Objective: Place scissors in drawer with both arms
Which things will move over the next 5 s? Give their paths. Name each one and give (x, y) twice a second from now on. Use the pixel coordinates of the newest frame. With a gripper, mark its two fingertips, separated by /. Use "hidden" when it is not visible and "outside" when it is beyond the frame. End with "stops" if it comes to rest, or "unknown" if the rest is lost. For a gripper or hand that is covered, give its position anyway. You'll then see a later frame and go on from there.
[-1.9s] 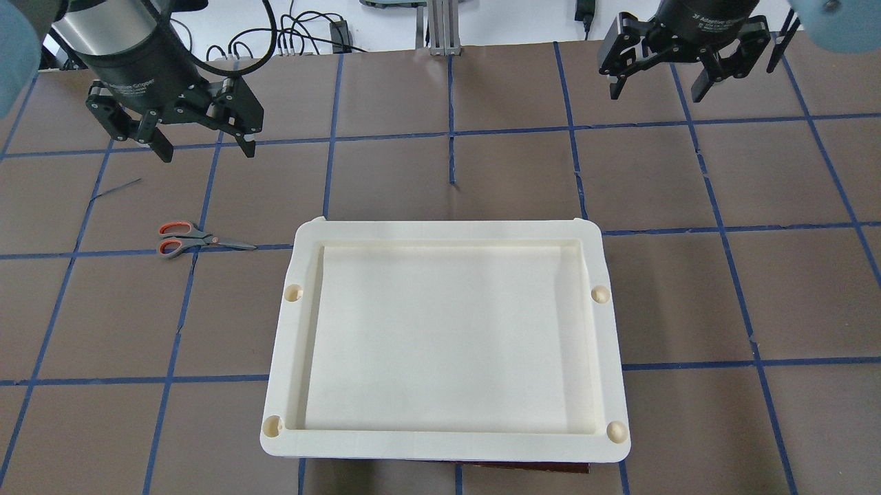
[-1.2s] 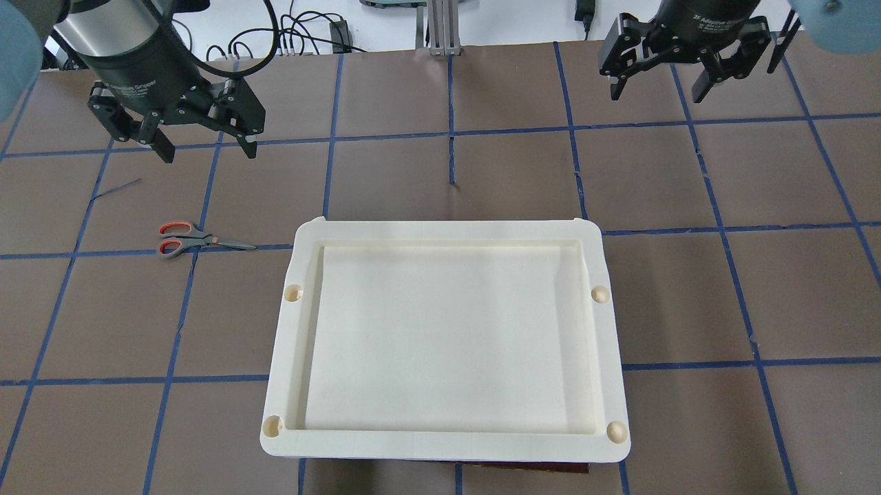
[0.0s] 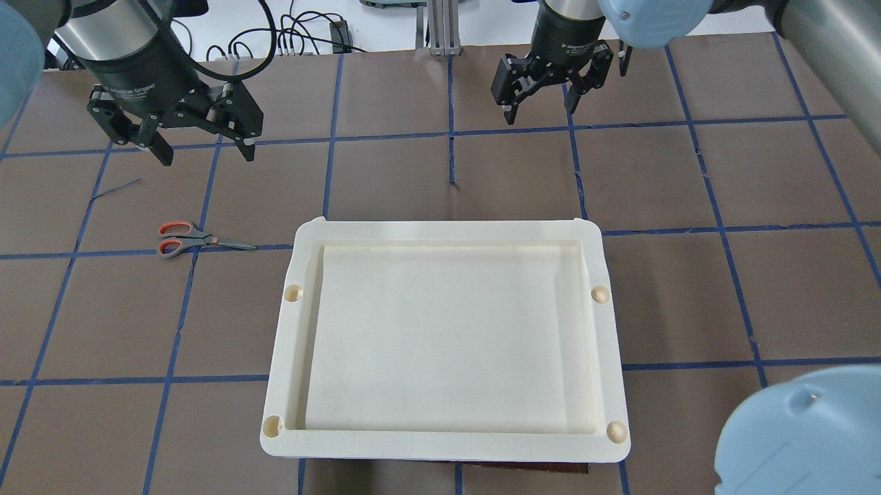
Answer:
robot's left gripper: (175, 161)/(249, 158) (179, 175)/(245, 185) (140, 192)/(193, 211) (133, 213)/(176, 235) (150, 216)/(184, 243) (162, 225)/(190, 256) (169, 225)/(188, 261) (174, 224)/(186, 262) (186, 212)/(186, 255) (201, 213)/(193, 255) (209, 215)/(197, 255)
robot's right gripper: (499, 126)/(551, 113) (469, 147)/(510, 125) (474, 196)/(507, 173) (466, 221)/(489, 192) (466, 232)/(482, 200) (467, 242)/(481, 210) (469, 250)/(481, 218) (469, 251)/(481, 219) (470, 257)/(482, 224) (469, 251)/(480, 218) (467, 237)/(478, 204)

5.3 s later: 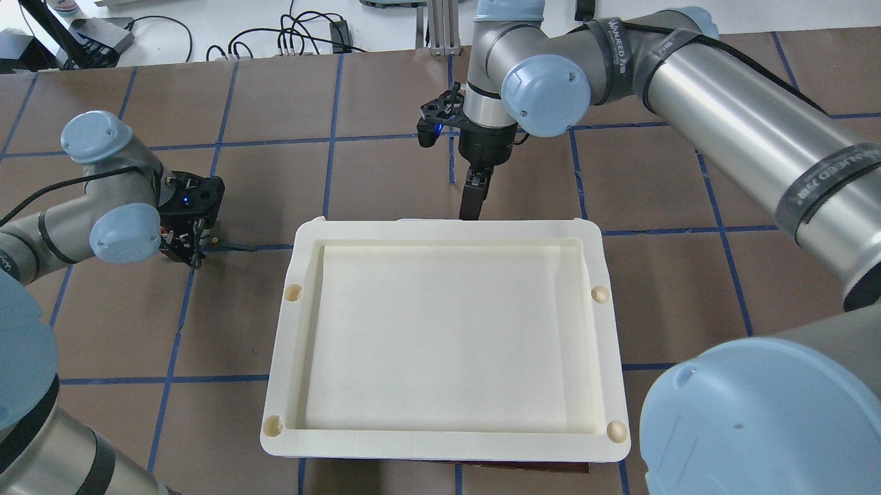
orange and grey scissors: (200, 241) (200, 241) (199, 240) (196, 233) (194, 229) (192, 226) (192, 221) (193, 216) (195, 211) (203, 200) (216, 184)
wooden drawer with white handle: (452, 308) (452, 300) (452, 295) (452, 290) (452, 284) (452, 277) (452, 272) (452, 268) (452, 263) (452, 258) (452, 255)
robot's left gripper: (212, 219)/(202, 257) (209, 225)/(200, 257) (207, 231)/(202, 249) (202, 226)/(199, 240) (200, 223)/(197, 237) (200, 221)/(196, 235) (197, 215)/(193, 229) (199, 209)/(196, 224) (200, 202)/(197, 218) (207, 192)/(206, 207) (220, 173)/(220, 189)
robot's right gripper: (467, 233)/(478, 199) (464, 224)/(475, 191) (463, 219)/(474, 187) (462, 213)/(473, 181) (463, 208)/(474, 177) (460, 201)/(472, 170) (459, 196)/(470, 165) (457, 190)/(469, 160) (457, 187)/(469, 156) (457, 183)/(470, 153) (456, 179)/(470, 149)

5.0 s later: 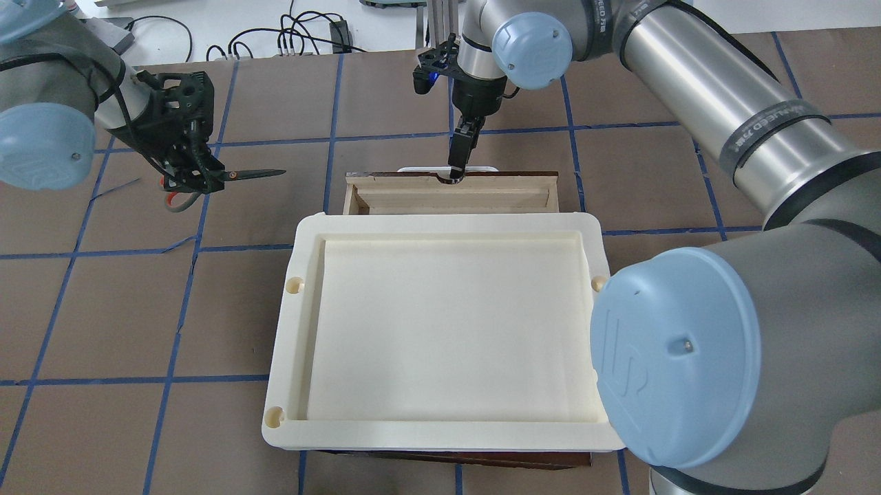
orange and grey scissors: (216, 183) (218, 177) (221, 174) (222, 172) (226, 170) (243, 168) (278, 168) (333, 173) (394, 179) (423, 194) (431, 206)
robot's left gripper: (220, 173)/(220, 189) (222, 167)/(222, 183) (227, 166)/(228, 183) (227, 161)/(228, 177) (233, 159)/(233, 176) (247, 158)/(249, 174) (279, 159)/(281, 175) (337, 165)/(343, 181) (399, 172)/(404, 189) (425, 185)/(429, 201) (426, 184)/(434, 214)
robot's right gripper: (456, 179)/(470, 149) (457, 174)/(472, 145) (457, 170)/(472, 141) (457, 169)/(472, 140) (457, 158)/(473, 128) (461, 142)/(479, 110) (517, 109)/(545, 75) (628, 90)/(666, 59) (683, 100)/(732, 72) (726, 123)/(793, 98) (712, 132)/(794, 124)

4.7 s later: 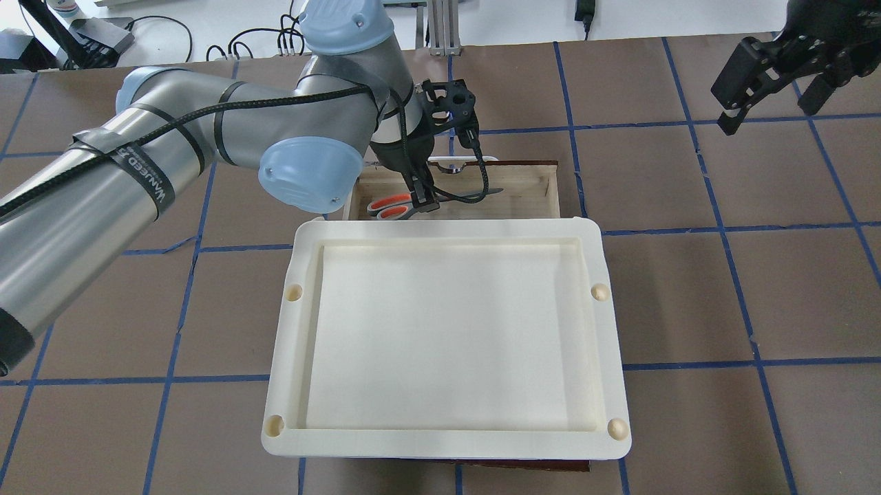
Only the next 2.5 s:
orange and grey scissors: (427, 199) (436, 213) stops
robot's left gripper: (428, 189)/(432, 207) (423, 169)/(435, 212) (374, 137)/(391, 180) (262, 125)/(289, 165) (198, 146)/(254, 166) (149, 173)/(225, 175)
robot's right gripper: (726, 128)/(803, 111) (690, 138)/(773, 133) (680, 141)/(764, 137) (671, 140)/(755, 136) (658, 142)/(738, 138) (656, 144)/(736, 141)

